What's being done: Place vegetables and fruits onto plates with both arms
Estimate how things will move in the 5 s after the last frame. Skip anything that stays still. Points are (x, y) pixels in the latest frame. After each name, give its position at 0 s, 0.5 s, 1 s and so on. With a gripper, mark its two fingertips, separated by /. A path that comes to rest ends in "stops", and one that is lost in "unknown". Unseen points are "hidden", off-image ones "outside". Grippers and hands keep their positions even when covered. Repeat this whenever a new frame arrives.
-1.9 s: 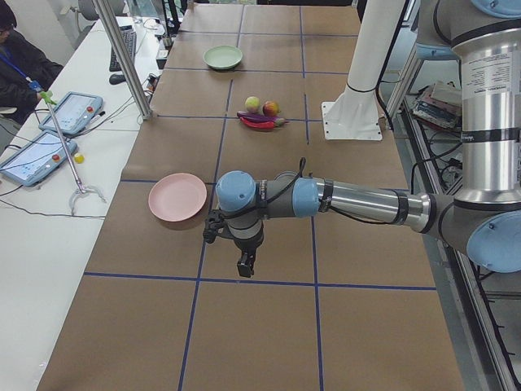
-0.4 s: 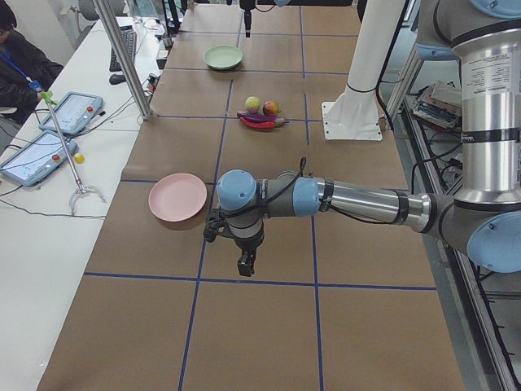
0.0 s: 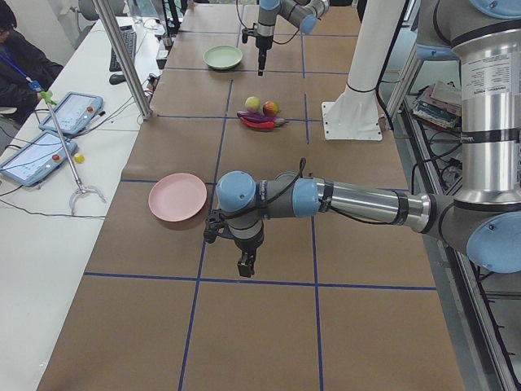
red pomegranate: (271, 108) (271, 108) (271, 108) (271, 108) (271, 107) (263, 96) (243, 75) (227, 56) (229, 53) stops
robot's right gripper: (259, 75)/(259, 66) (264, 100)/(265, 90) (267, 110)/(267, 98) (270, 112)/(270, 100) (272, 113)/(272, 102) (266, 100)/(267, 91) (244, 74)/(244, 65) (226, 59)/(224, 51) (225, 50)/(223, 43) stops

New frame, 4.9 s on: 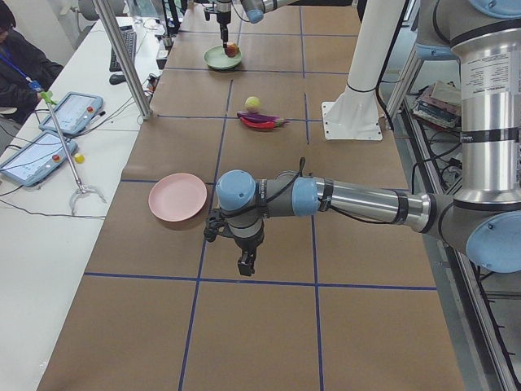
yellow-green peach: (252, 104) (252, 104) (252, 104) (252, 104) (252, 104) (252, 104) (251, 103) (249, 101) (239, 80) (228, 56) (228, 53)
robot's right gripper: (224, 48)/(222, 40) (228, 69)/(228, 61) (244, 98)/(246, 88) (254, 107)/(255, 95) (256, 110)/(257, 97) (255, 110)/(255, 97) (254, 110)/(254, 98) (251, 108)/(252, 99) (235, 85)/(235, 77) (226, 56)/(225, 48) (229, 53)/(228, 45)

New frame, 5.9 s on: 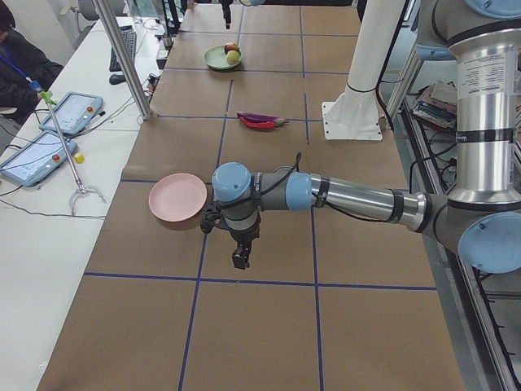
purple eggplant: (260, 118) (260, 118) (260, 118) (260, 118) (260, 118) (260, 118) (256, 113) (252, 109) (238, 114) (198, 153) (183, 179)
robot's left gripper: (245, 264)/(255, 237) (222, 233)/(236, 210) (217, 204)/(229, 182) (238, 157)/(246, 138) (257, 130)/(260, 115) (257, 121)/(258, 109) (259, 123)/(260, 113) (258, 119)/(259, 114) (237, 114)/(237, 109) (194, 156)/(195, 151) (178, 185)/(180, 180)
robot's right gripper: (228, 27)/(225, 18) (247, 4)/outside outside stops

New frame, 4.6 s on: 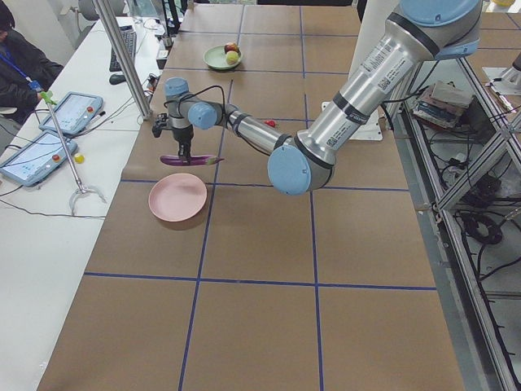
purple eggplant: (190, 160) (182, 183) (179, 193) stops
red chili pepper: (258, 125) (258, 125) (258, 125) (258, 125) (258, 125) (250, 127) (237, 131) (223, 138) (194, 171) (190, 179) (189, 183)
robot's left gripper: (188, 164)/(190, 159) (178, 186)/(180, 179) (185, 168)/(188, 151) (225, 141)/(225, 126) (253, 134)/(253, 121) (259, 132)/(260, 125) (258, 126)/(258, 123) (225, 142)/(225, 139) (191, 180)/(192, 177) (187, 186)/(190, 176) (181, 204)/(189, 184)

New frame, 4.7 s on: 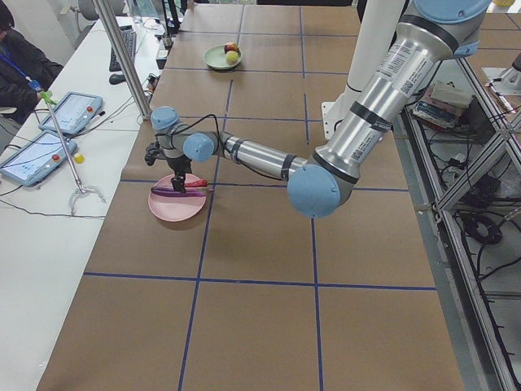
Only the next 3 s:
robot's left gripper: (184, 193)/(190, 177) (186, 219)/(195, 196) (216, 256)/(224, 230) (232, 272)/(238, 244) (240, 279)/(245, 250) stops

